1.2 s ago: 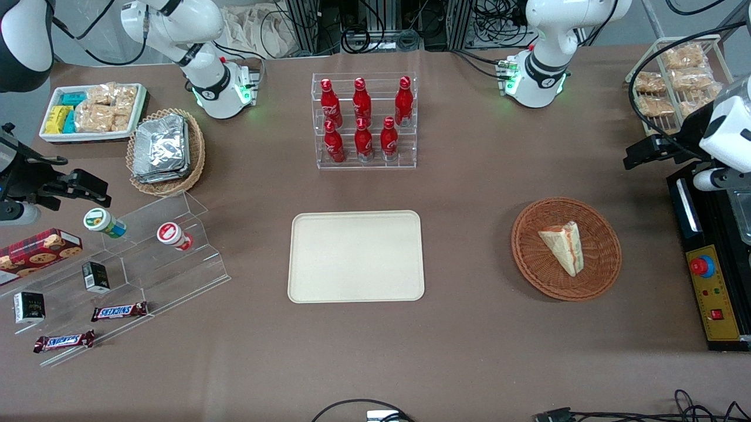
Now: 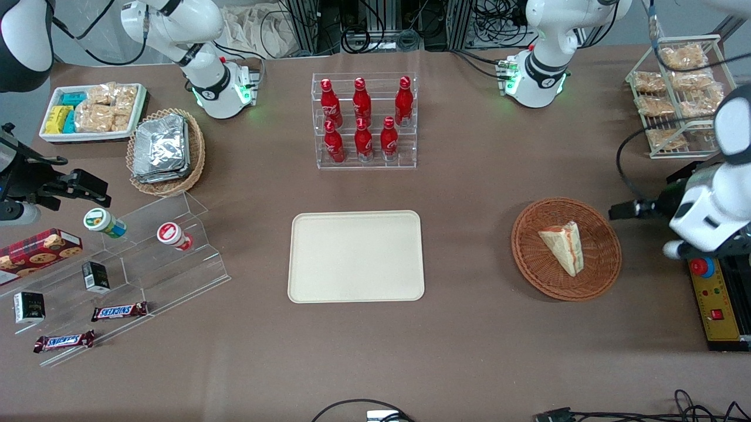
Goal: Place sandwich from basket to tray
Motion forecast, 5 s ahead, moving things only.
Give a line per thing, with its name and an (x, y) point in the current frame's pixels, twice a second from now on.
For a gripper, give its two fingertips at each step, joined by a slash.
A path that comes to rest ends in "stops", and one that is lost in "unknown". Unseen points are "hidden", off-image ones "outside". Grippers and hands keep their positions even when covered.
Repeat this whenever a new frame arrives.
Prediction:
triangular wrapped sandwich: (564, 247) (564, 247) (564, 247) (562, 247) (556, 247) (482, 237) (429, 230) (414, 233) (408, 237) (401, 241) (401, 241)
gripper: (612, 215)/(653, 211) (579, 248)/(612, 241) (563, 251)/(592, 240) (557, 249)/(577, 242) (552, 250)/(562, 247) (479, 239)/(486, 237) (419, 237)/(426, 237) (400, 236)/(407, 237) (398, 239)/(410, 240) (436, 250)/(471, 248) (570, 194)/(614, 188)

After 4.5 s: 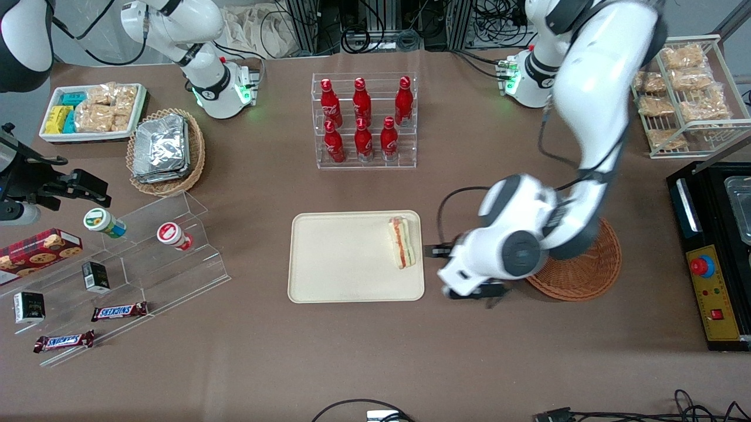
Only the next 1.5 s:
gripper: (434, 251)/(468, 249) (566, 196)/(610, 190) (625, 157)/(671, 154) (621, 155)/(667, 152)

